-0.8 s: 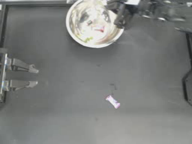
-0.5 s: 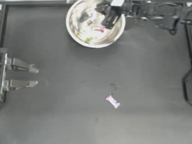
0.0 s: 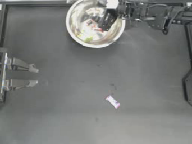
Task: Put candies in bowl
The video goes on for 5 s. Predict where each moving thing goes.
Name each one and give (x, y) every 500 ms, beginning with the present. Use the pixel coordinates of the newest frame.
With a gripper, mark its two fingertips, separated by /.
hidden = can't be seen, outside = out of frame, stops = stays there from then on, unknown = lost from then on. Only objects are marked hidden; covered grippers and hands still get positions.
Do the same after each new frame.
small brown and white wrapped candy: (94, 26) (97, 33) stops
right gripper: (97, 16)/(92, 20) (97, 9)/(91, 19) (108, 27)/(104, 41) (121, 48)/(119, 66) (128, 63)/(126, 82) (129, 74)/(125, 89) (120, 85)/(114, 97) (117, 91)/(110, 102) (117, 94)/(110, 104) (117, 96)/(110, 106) (116, 99)/(111, 105)

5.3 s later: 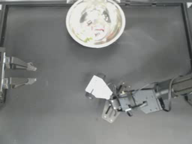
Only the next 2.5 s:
pink and white wrapped candy: hidden hidden (106, 47) (102, 43) (95, 37) (89, 30)
right gripper: (115, 100)/(112, 103) (115, 92)/(113, 95) (108, 59)/(106, 62) (103, 39)/(101, 43) (100, 29)/(97, 35) (97, 20)/(92, 27)

